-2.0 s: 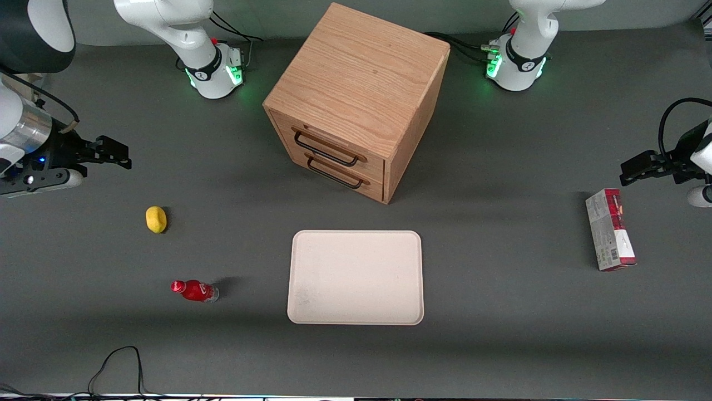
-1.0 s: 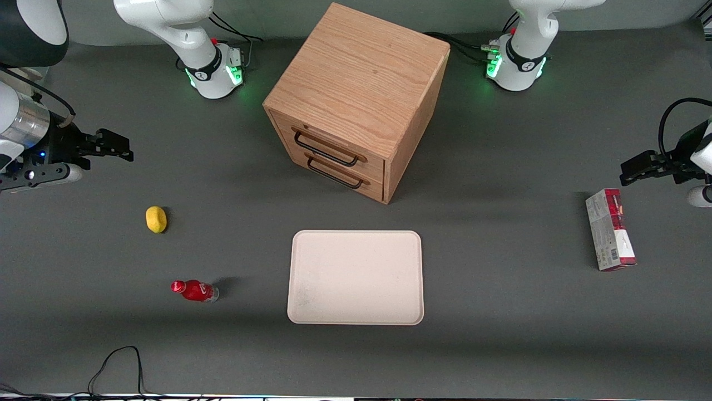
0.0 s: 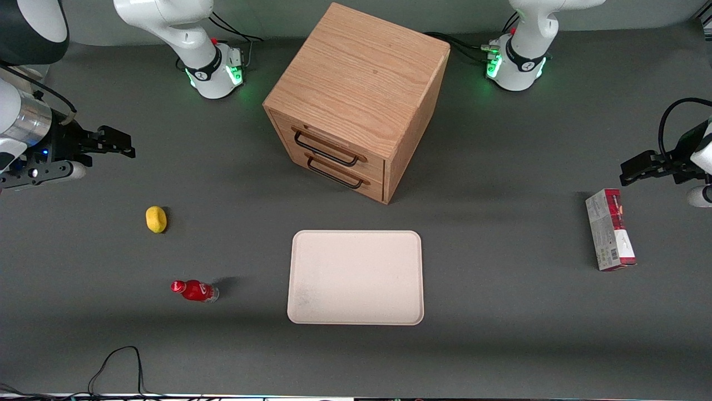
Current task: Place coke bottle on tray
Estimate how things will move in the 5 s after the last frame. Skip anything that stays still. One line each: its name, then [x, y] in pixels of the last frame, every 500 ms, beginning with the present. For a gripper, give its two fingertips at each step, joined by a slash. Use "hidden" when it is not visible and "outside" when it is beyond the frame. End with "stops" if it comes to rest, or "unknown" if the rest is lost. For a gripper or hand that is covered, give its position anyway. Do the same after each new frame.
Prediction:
red coke bottle: [197, 291] [197, 291] [197, 291] [197, 291] [197, 291] [197, 291] [197, 291] [197, 291] [196, 290] [188, 281] [158, 240]
gripper: [93, 162]/[133, 154] [91, 166]/[131, 158] [86, 219]/[128, 211] [107, 257]/[148, 250] [131, 280]/[168, 275] [153, 290]/[188, 285] [160, 290]/[194, 285] [172, 289]/[190, 286] [176, 288]/[187, 287] [165, 278]/[177, 277] [129, 233]/[142, 232]

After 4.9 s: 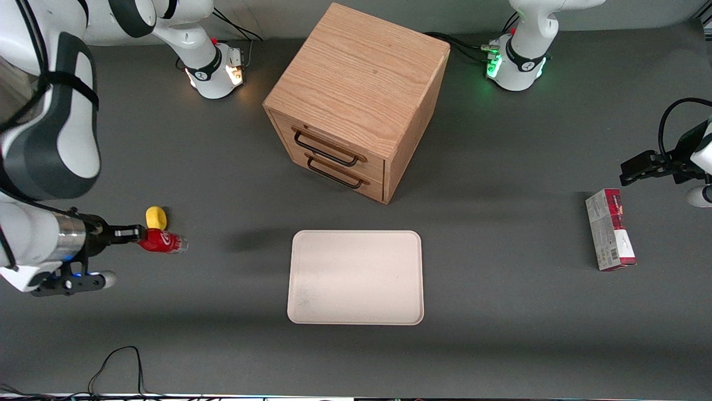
red coke bottle: [159, 241] [153, 238] [235, 278] [278, 296] [291, 300] [295, 300] [298, 298] stops
gripper: [132, 237]/[145, 235] [124, 232]/[138, 231] [215, 270]/[227, 272] [264, 285]/[275, 287] [277, 289]/[288, 291] [281, 289]/[292, 292] [285, 284]/[296, 287] [275, 280]/[304, 290] [262, 268]/[295, 277] [194, 243]/[232, 243] [111, 198]/[150, 192]

